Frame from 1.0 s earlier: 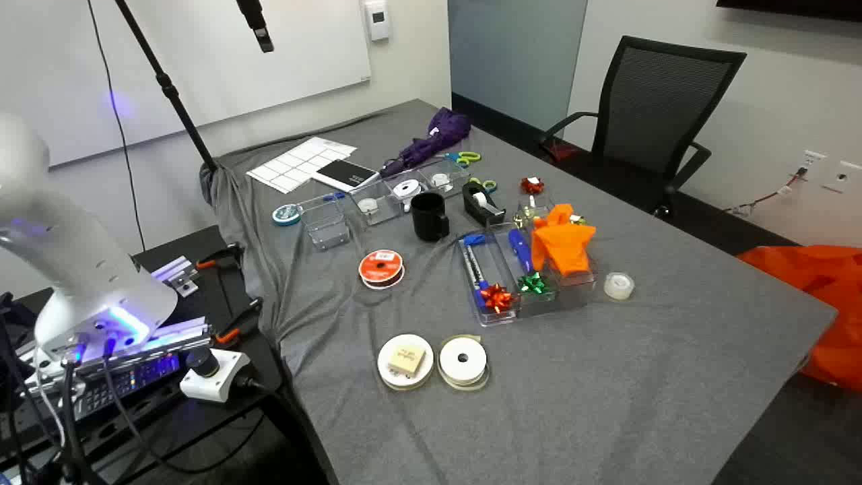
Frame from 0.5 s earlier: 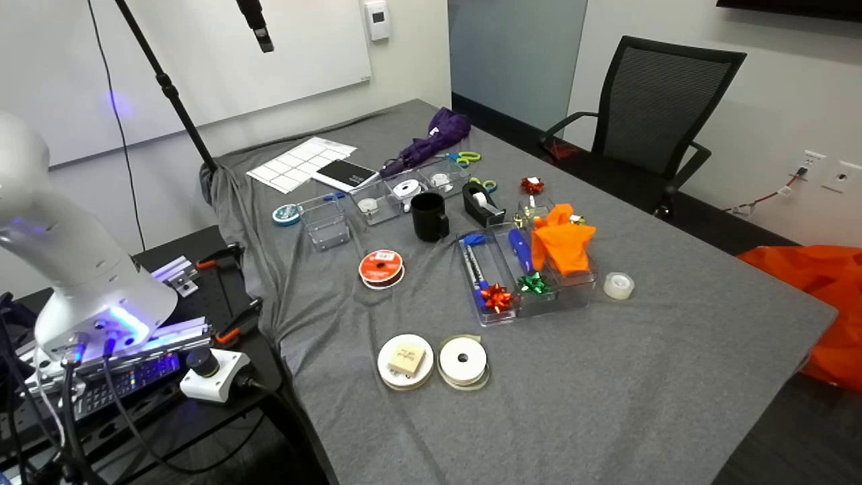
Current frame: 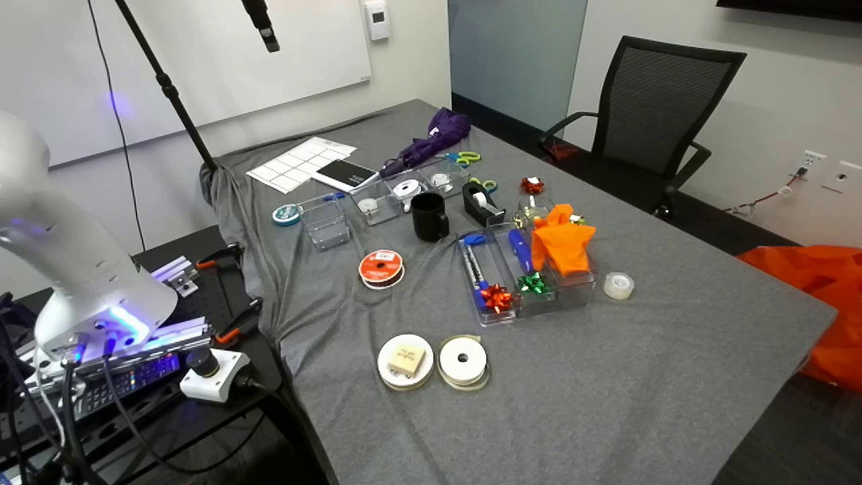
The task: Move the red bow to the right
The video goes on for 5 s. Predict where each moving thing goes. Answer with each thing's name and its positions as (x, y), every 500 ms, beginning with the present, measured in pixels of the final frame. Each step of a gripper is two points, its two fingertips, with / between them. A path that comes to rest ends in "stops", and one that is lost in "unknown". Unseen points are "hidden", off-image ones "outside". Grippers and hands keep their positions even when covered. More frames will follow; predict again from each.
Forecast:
red gift bow: (496, 298) (496, 298) (496, 298) (496, 298) (496, 298) (496, 298) (496, 298) (496, 298) (498, 299) (496, 287) (493, 276)
gripper: (277, 47)/(271, 34) (339, 89)/(334, 76) (399, 145)/(394, 129) (420, 167)/(415, 150) (422, 171)/(418, 153) (456, 221)/(450, 199) (487, 266)/(480, 244) (501, 288)/(492, 268) (508, 295)/(502, 282) (509, 292)/(509, 291) (509, 282)/(509, 282)

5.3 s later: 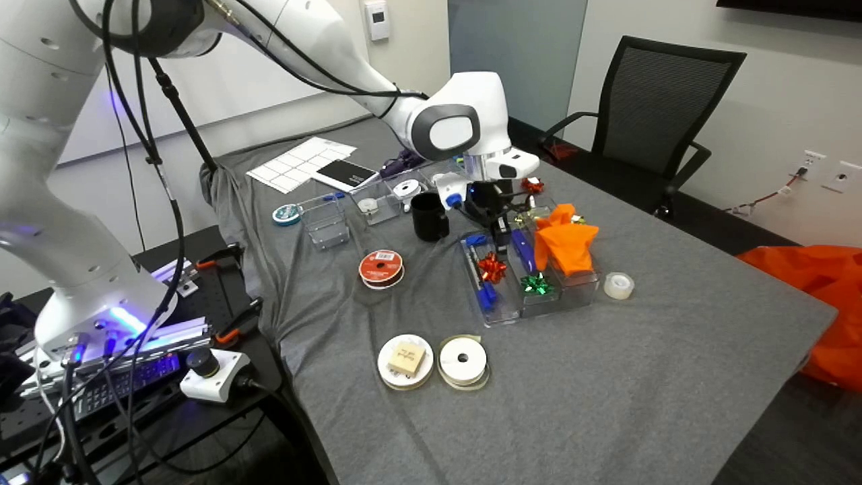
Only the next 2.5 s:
red gift bow: (492, 268) (501, 245) (512, 238) (521, 254) (521, 263) (520, 264)
gripper: (504, 260)/(504, 259) (505, 221)/(505, 221) (526, 226)/(526, 226) (536, 240)/(536, 239) (540, 249)/(537, 234) (531, 238)/(524, 216)

